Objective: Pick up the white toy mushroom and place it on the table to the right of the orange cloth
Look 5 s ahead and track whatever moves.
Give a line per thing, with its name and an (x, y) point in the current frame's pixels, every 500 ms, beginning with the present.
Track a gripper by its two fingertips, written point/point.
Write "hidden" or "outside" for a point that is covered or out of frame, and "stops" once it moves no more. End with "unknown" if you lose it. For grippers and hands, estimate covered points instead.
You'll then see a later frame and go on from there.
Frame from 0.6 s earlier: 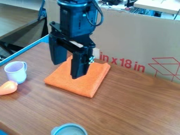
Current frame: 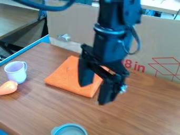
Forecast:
white toy mushroom: hidden hidden hidden hidden hidden hidden hidden (140, 76) (133, 85) (132, 91) (134, 92)
black robot gripper: (85, 84)/(106, 103) outside outside outside outside outside outside (135, 72)/(139, 77) (128, 81)/(132, 86) (126, 87)/(132, 91) (117, 81)/(128, 90)

